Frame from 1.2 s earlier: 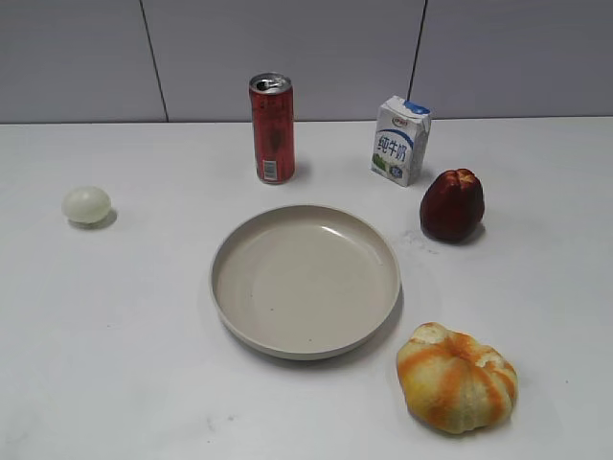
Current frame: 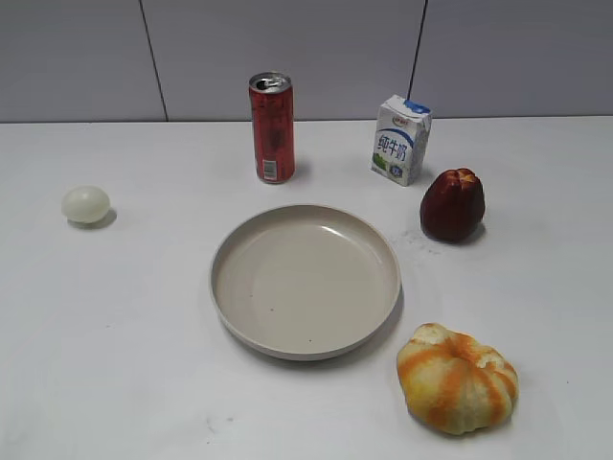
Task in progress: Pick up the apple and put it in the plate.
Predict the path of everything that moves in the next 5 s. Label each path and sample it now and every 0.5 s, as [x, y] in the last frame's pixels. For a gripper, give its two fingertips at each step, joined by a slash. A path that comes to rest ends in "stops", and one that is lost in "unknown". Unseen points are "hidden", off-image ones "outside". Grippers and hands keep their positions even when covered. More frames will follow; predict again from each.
dark red apple: [452, 205] [452, 205] [452, 205] [452, 205] [452, 205] [384, 205] [315, 204] [284, 251] [288, 264] stops
robot's right gripper: outside [581, 104]/outside [467, 126]/[519, 127] [442, 161]/[487, 158] [437, 191]/[478, 189] [435, 174]/[478, 170] [300, 194]/[342, 179] [262, 254]/[305, 235] [285, 179]/[332, 165] [485, 37]/[538, 35] [597, 44]/outside

